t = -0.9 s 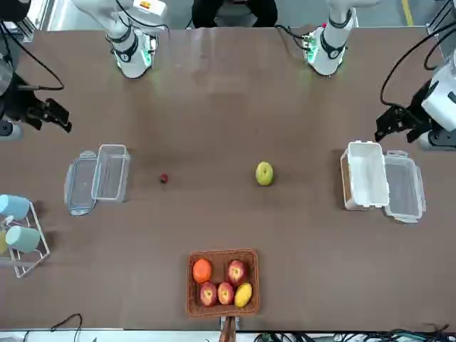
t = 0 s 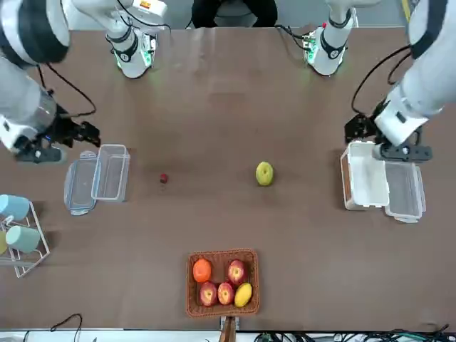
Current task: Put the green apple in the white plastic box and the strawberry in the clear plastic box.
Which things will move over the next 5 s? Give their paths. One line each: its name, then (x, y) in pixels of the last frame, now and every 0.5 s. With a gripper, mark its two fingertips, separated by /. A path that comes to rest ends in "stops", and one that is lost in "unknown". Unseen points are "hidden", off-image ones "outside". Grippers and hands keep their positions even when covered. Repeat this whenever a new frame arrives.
green apple: (264, 173) (264, 173) (264, 173) (264, 173) (264, 173) (273, 175) (286, 179) (300, 182) (335, 183) (367, 182) (365, 176)
left gripper: (99, 146)/(71, 146) (139, 169)/(114, 171) (165, 181)/(142, 184) (168, 178)/(148, 181) (172, 174)/(154, 177) (174, 174)/(157, 176) (173, 175)/(157, 177) (173, 176)/(158, 177) (171, 177)/(159, 178) (168, 178)/(160, 179) (162, 177)/(153, 179)
right gripper: (347, 142)/(376, 144) (303, 155)/(328, 157) (274, 165)/(296, 166) (265, 168)/(287, 170) (256, 172)/(278, 173) (261, 175)/(282, 177) (275, 178)/(296, 181) (289, 180)/(309, 185) (324, 182)/(345, 186) (356, 183)/(377, 185) (355, 182)/(377, 184)

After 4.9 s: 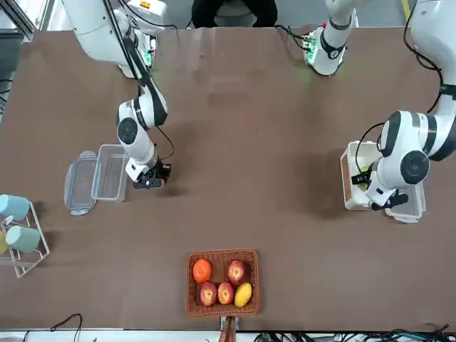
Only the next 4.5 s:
green apple: (366, 179) (363, 165) (358, 162) stops
small red strawberry: (162, 180) (138, 174) (111, 173) (104, 175) (108, 178) (111, 181) stops
left gripper: (167, 178)/(158, 180) (143, 174)/(134, 175) (116, 174)/(107, 174) (107, 176)/(99, 175) (112, 179)/(103, 178) (114, 180)/(102, 178) (108, 175)/(92, 175) (91, 166)/(68, 168) (74, 160)/(48, 163) (62, 145)/(33, 146)
right gripper: (354, 182)/(377, 185) (357, 181)/(379, 184) (371, 164)/(398, 164) (382, 142)/(414, 143) (388, 123)/(424, 126) (382, 126)/(417, 129) stops

